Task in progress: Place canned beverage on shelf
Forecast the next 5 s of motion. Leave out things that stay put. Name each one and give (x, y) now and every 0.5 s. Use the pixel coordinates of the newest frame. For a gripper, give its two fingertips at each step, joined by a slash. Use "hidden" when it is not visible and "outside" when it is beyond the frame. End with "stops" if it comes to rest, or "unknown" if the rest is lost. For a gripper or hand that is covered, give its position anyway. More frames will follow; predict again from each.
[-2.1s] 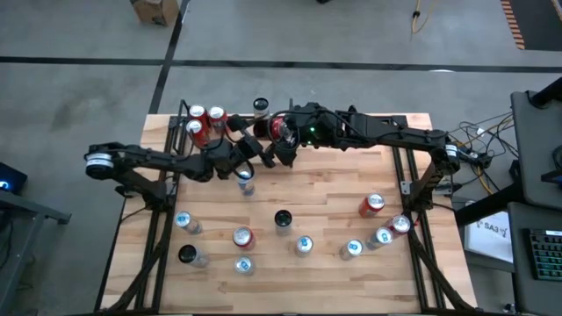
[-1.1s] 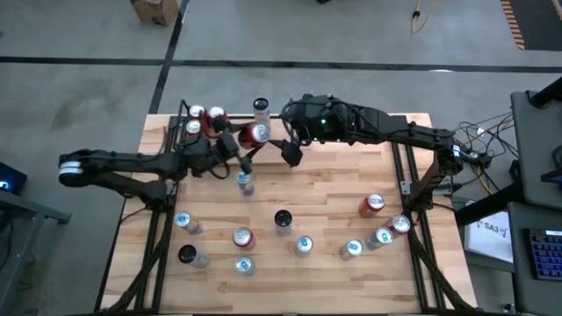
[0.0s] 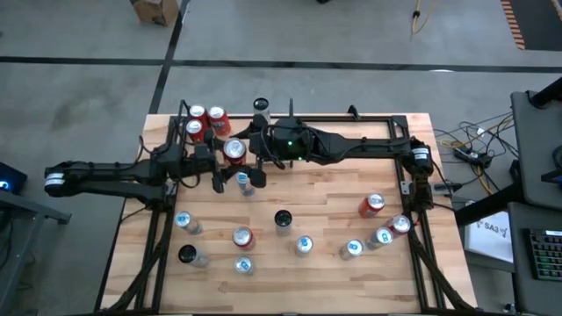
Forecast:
red soda can: (234, 153) (235, 152) (235, 145) (231, 137) (228, 136) (232, 139) (235, 142) stops
robot's left gripper: (242, 144)/(245, 163) (242, 143)/(246, 163) (222, 129)/(231, 154) (191, 112)/(205, 132) (188, 116)/(201, 134) (186, 118)/(200, 136) (186, 118)/(199, 136) (186, 118)/(200, 137) (191, 121)/(204, 139) (215, 138)/(221, 152) (234, 151)/(234, 152)
robot's right gripper: (228, 166)/(230, 139) (228, 161)/(230, 140) (230, 148)/(234, 128) (223, 138)/(228, 121) (219, 135)/(226, 121) (226, 138)/(233, 125) (228, 141)/(235, 128) (229, 145)/(238, 130) (229, 139)/(238, 123) (250, 129)/(257, 110) (274, 147)/(278, 126)

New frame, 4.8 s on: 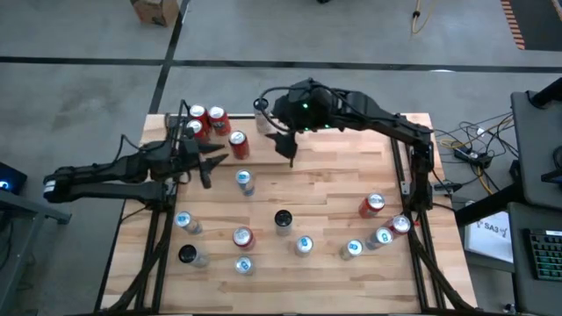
robot's left gripper: (227, 147)/(229, 154) (239, 150)/(239, 150) (240, 140)/(240, 140) (241, 139)/(241, 139) (239, 139)/(239, 139) (235, 140)/(235, 140) (230, 131)/(230, 131) (225, 137)/(225, 137) (224, 138)/(224, 138) (226, 138)/(226, 138) (234, 140)/(234, 140)
robot's right gripper: (267, 136)/(272, 115) (280, 159)/(283, 138) (285, 166)/(287, 145) (284, 167)/(287, 146) (280, 169)/(283, 149) (280, 169)/(283, 149) stops

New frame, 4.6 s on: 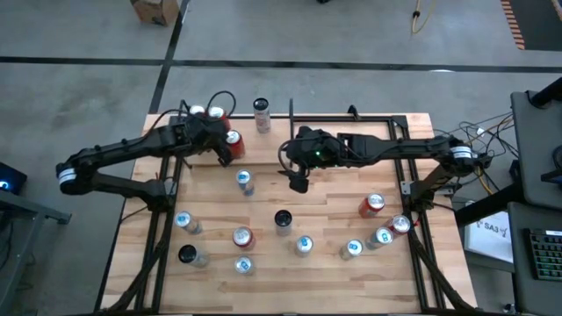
robot's right gripper: (278, 171)/(282, 152) (277, 172)/(280, 153) (277, 172)/(280, 153) (276, 172)/(280, 153) (255, 165)/(259, 146) (241, 151)/(245, 137) (235, 147)/(235, 147) (233, 149)/(233, 148) (234, 147)/(234, 146) (234, 142)/(234, 142) (238, 141)/(238, 141)

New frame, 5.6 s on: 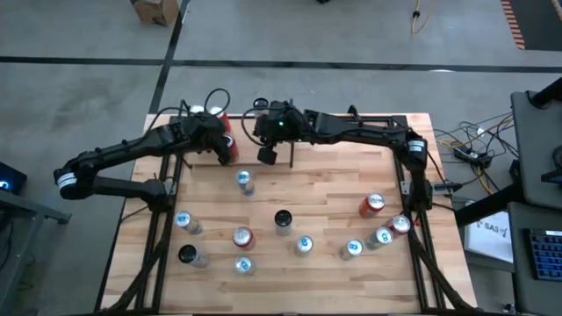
red soda can: (228, 148) (223, 148) (217, 148) (212, 148) stops
robot's left gripper: (230, 140)/(230, 140) (226, 138)/(226, 138) (217, 138)/(217, 138) (213, 139)/(213, 139) (211, 136)/(211, 136) (209, 140)/(209, 140) (214, 140)/(214, 140) (222, 142)/(222, 142) (217, 141)/(217, 141) (214, 143)/(214, 143) (211, 142)/(211, 142)
robot's right gripper: (253, 134)/(253, 134) (251, 141)/(251, 141) (251, 143)/(251, 143) (251, 143)/(251, 143) (251, 143)/(251, 143) (258, 151)/(258, 150) (278, 149)/(278, 148) (299, 143)/(299, 143) (299, 146)/(299, 145) stops

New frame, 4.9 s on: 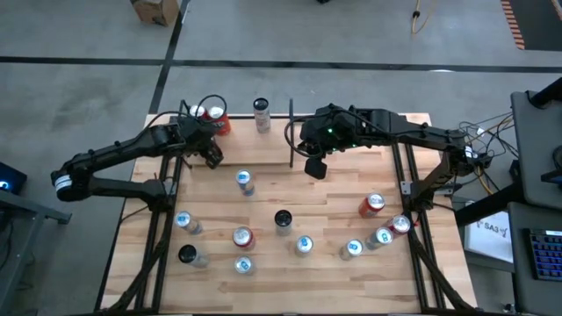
red soda can: (209, 148) (208, 148) (208, 147) (205, 149) (203, 150) (202, 151) (201, 152) stops
robot's left gripper: (211, 142)/(211, 142) (219, 136)/(219, 136) (220, 136)/(220, 136) (215, 138)/(215, 138) (211, 139)/(211, 139) (201, 139)/(201, 139) (199, 142)/(199, 142) (195, 145)/(195, 145) (197, 143)/(197, 143) (204, 140)/(204, 140) (204, 139)/(204, 139)

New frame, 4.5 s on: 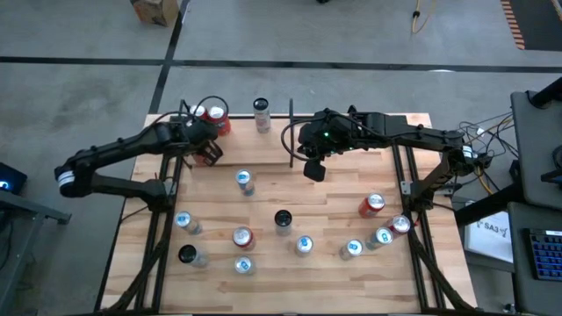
robot's left gripper: (204, 140)/(204, 140) (204, 139)/(204, 139) (204, 139)/(204, 139) (202, 139)/(202, 139) (194, 145)/(194, 145) (197, 153)/(197, 153) (196, 151)/(196, 151) (196, 149)/(196, 149) (206, 148)/(206, 148) (235, 158)/(235, 158) (239, 159)/(239, 159)
robot's right gripper: (298, 151)/(298, 151) (298, 152)/(298, 151) (298, 152)/(298, 151) (298, 152)/(298, 152) (298, 152)/(298, 152) (298, 153)/(298, 152) (300, 157)/(300, 157) (301, 160)/(301, 160) (300, 166)/(300, 165) (300, 185)/(300, 184) (290, 196)/(290, 196)

